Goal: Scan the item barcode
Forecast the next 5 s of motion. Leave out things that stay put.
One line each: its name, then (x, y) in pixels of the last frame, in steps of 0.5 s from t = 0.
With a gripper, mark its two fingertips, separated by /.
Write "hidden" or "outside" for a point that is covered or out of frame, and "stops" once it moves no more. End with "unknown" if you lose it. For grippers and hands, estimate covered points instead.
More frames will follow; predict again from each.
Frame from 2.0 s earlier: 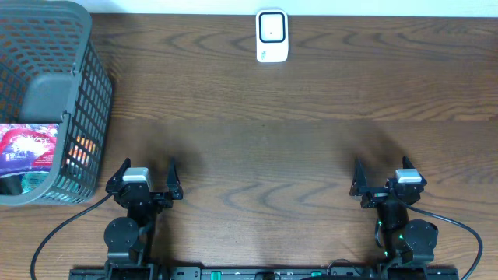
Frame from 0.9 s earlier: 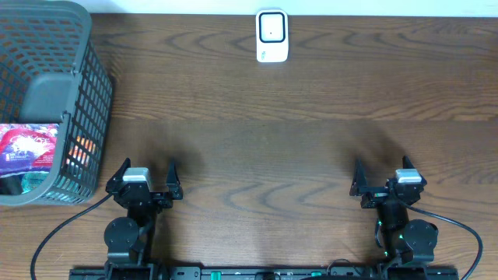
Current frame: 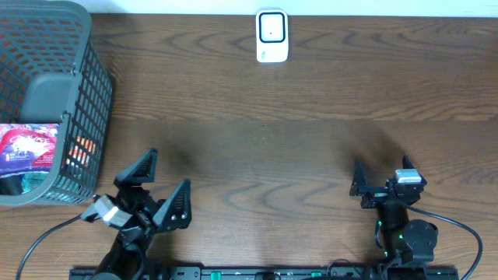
pink and purple packet: (28, 149) (28, 149) (28, 149) (28, 149) (28, 149) (28, 148) (28, 147) (24, 139) (42, 90) (184, 37) (273, 83)
left gripper: (153, 149)/(188, 180) outside (9, 43)/(43, 68) (5, 72)/(34, 87) (16, 103)/(46, 110) (23, 123)/(52, 126) (24, 131)/(49, 133) (20, 125)/(39, 128) (32, 77)/(45, 89) (174, 26)/(181, 60) (272, 68)/(271, 98)

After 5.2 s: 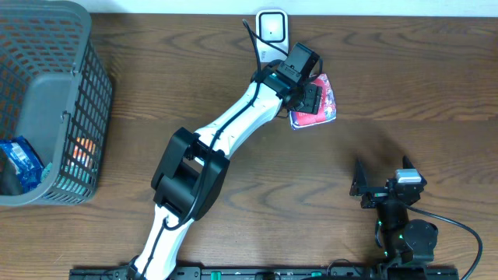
teal wipes packet: (64, 177) (64, 177) (64, 177) (64, 177) (65, 175) (66, 170) (66, 169) (59, 152) (87, 91) (177, 33) (259, 95)
small orange packet: (81, 151) (81, 151) (81, 151) (81, 151) (82, 152) (82, 152) (83, 151) (84, 141) hidden hidden (84, 135)
left gripper: (311, 86)/(307, 113) (274, 30)/(269, 62) (118, 72)/(111, 107) (37, 110)/(26, 144) (58, 136)/(45, 164) (61, 150)/(49, 171) (60, 154)/(52, 170) (54, 136)/(47, 151) (82, 81)/(82, 102) (170, 35)/(177, 61) (259, 85)/(258, 105)

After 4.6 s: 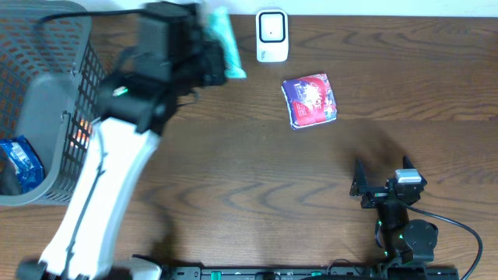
pink and purple packet: (309, 101) (309, 101) (322, 101) (330, 100) stops
teal wipes packet: (224, 42) (268, 108) (288, 105) (286, 101) (276, 101) stops
left gripper: (218, 45)/(221, 68) (269, 95)/(268, 114) (290, 94)/(287, 114) (289, 92)/(286, 112) (281, 87)/(279, 109) (286, 68)/(284, 96) (47, 19)/(70, 61) (39, 67)/(56, 93) (59, 102)/(60, 131) (70, 118)/(68, 143) (74, 123)/(72, 142)

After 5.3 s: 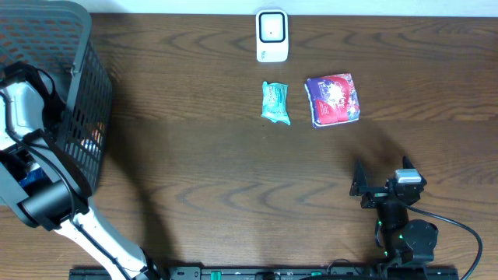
teal wipes packet: (275, 103) (275, 103) (275, 103) (275, 103) (275, 103) (275, 103) (275, 103) (275, 103) (275, 103) (277, 102) (286, 101)
small orange packet: (90, 138) (89, 137) (89, 137) (89, 137) (88, 135) (71, 112) (48, 82) (88, 21) (241, 64) (245, 104) (264, 106)
left gripper: (76, 124)/(74, 140) (55, 98)/(59, 117) (35, 69)/(49, 88) (58, 102)/(60, 125) (76, 121)/(74, 139) (62, 102)/(61, 119) (39, 70)/(39, 91) (76, 18)/(83, 38) (235, 53)/(231, 71) (251, 92)/(242, 110) (270, 92)/(260, 111)

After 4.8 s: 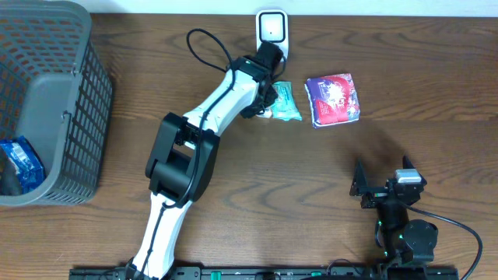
long blue snack packet: (23, 165) (23, 165) (23, 165) hidden (23, 165) (23, 165) (23, 165) (26, 164) (40, 161) (19, 99) (124, 22)
left gripper: (268, 96)/(260, 114) (275, 86)/(261, 107) (173, 14)/(179, 43) (67, 68)/(74, 97) (39, 112)/(34, 138) (46, 132)/(27, 156) (44, 143)/(20, 164) (40, 151)/(21, 167) (44, 149)/(33, 162) (16, 92)/(6, 109) (115, 27)/(126, 51)

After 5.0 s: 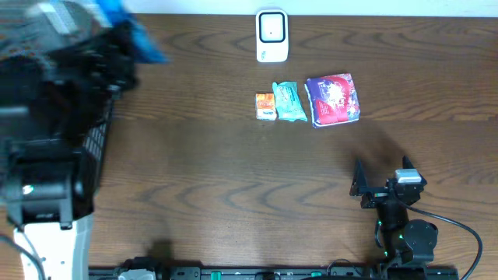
long blue snack packet: (124, 22) (224, 74) (243, 107) stops
left gripper: (115, 27)/(126, 51) (218, 73)/(232, 77) (233, 98)/(250, 97) (219, 92)/(240, 94) (187, 106)/(201, 126) (179, 108)/(192, 131) stops
right gripper: (358, 159)/(405, 156) (358, 159)/(405, 156) (358, 159)/(405, 156) (358, 159)/(405, 156) (358, 159)/(405, 156) (358, 159)/(405, 156) (361, 159)/(409, 156) (348, 168)/(383, 149) (360, 152)/(367, 120) (357, 103)/(359, 75) (341, 100)/(344, 78)

